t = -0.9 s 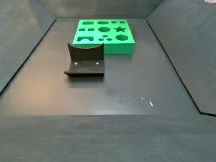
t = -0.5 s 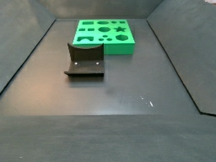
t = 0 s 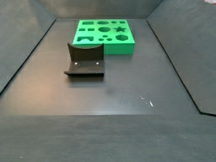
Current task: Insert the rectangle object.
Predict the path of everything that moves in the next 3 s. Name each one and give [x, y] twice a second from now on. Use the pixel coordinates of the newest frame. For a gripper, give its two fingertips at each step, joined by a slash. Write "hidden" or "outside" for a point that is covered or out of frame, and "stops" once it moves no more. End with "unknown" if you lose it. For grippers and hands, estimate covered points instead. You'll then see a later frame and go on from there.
blue rectangular block: hidden hidden hidden [91, 6] [89, 8] [88, 10] [88, 13]
robot gripper: outside outside outside [90, 6]/[92, 2] [87, 8]/[88, 5] [84, 10]/[86, 7] [85, 13]/[86, 9]

